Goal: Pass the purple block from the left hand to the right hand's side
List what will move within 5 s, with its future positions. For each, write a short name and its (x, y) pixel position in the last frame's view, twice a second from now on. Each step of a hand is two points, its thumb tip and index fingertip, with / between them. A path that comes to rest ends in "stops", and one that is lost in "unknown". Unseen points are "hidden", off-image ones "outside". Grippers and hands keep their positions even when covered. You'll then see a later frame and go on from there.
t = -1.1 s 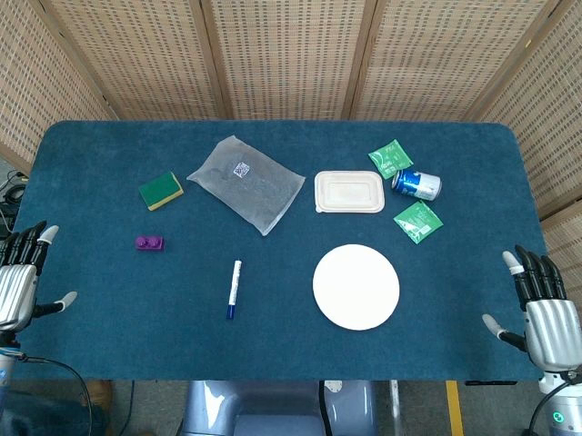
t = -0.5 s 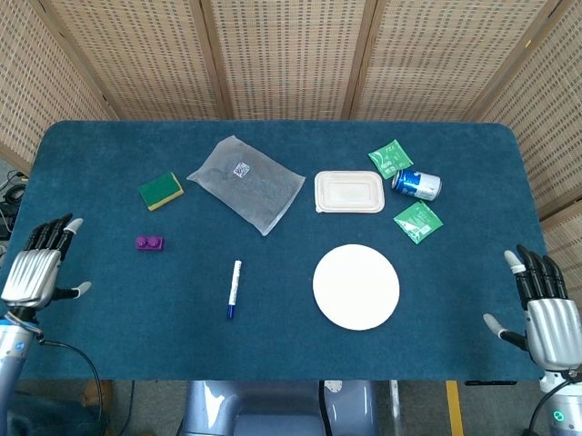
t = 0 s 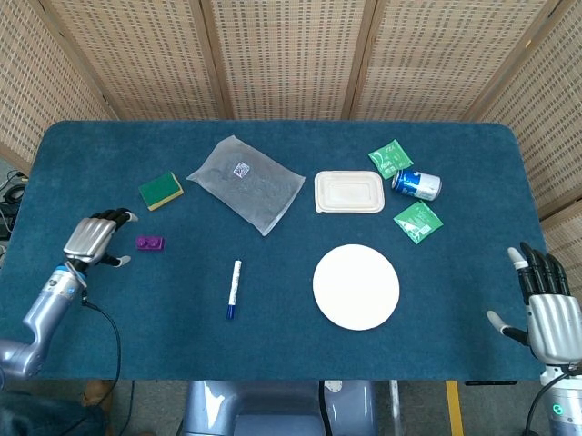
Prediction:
purple block: (149, 243) (149, 243) (148, 245) (174, 238) (232, 241) (267, 251) (274, 254) stops
left robot hand: (129, 258)/(136, 219) (152, 259)/(161, 230) (151, 255)/(156, 236) (177, 247)/(182, 230) (234, 251)/(240, 235) (261, 258)/(271, 231) (250, 252)/(265, 197) (138, 254)/(128, 188) (93, 265)/(73, 197) stops
right robot hand: (488, 312)/(509, 249) (492, 312)/(515, 248) (494, 311)/(519, 246) (497, 310)/(523, 246) (504, 309)/(531, 245) (509, 307)/(538, 244) (505, 306)/(534, 242) (458, 286)/(466, 221) (374, 275)/(367, 215) (319, 271)/(308, 216) (294, 270)/(285, 214)

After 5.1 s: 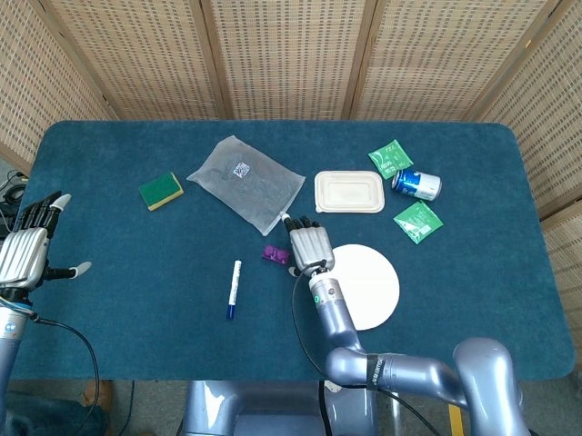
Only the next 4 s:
purple block: (276, 254) (276, 254) (276, 254) (275, 254) (273, 253) (298, 238) (355, 223) (363, 227) (364, 229)
left robot hand: (90, 263)/(70, 195) (88, 262)/(67, 194) (88, 261)/(67, 193) (90, 261)/(69, 193) (91, 261)/(71, 193) (93, 263)/(74, 195) (97, 264)/(78, 197) stops
right robot hand: (290, 270)/(282, 213) (278, 269)/(270, 213) (272, 268)/(266, 221) (275, 265)/(271, 233) (274, 262)/(272, 238) (298, 248)/(296, 226) (355, 233)/(353, 213) (362, 236)/(360, 216) (363, 238)/(357, 197)

